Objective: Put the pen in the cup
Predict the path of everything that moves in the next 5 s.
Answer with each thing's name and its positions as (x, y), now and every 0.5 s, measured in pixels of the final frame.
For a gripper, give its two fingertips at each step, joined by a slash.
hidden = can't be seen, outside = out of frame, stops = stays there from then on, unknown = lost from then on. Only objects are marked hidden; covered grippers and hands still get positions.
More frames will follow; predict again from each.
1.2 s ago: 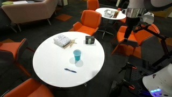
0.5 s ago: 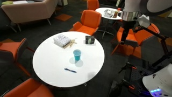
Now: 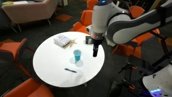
blue pen: (70, 71) (70, 71) (70, 71) (70, 71) (70, 71) (71, 70) (72, 68) (73, 66) (76, 62) (80, 55) (83, 50)
gripper: (95, 47)/(94, 56) (82, 56)/(82, 63) (78, 62)/(76, 70) (78, 67)/(76, 72) (77, 68)/(76, 72) (76, 70)/(76, 73) (75, 72)/(75, 72) (75, 70)/(75, 70) (81, 60)/(81, 60) (84, 53)/(84, 53) (85, 46)/(85, 46)

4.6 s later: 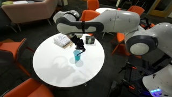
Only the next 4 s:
blue pen: (81, 53) (83, 49) (84, 49) (86, 49) (83, 48) (81, 48) (79, 48) stops
gripper: (84, 51)/(84, 51) (85, 46)/(85, 46) (87, 46)/(87, 46) (86, 46)/(86, 46) (84, 44)/(84, 44) (81, 45)/(81, 45) (80, 46)/(80, 46) stops

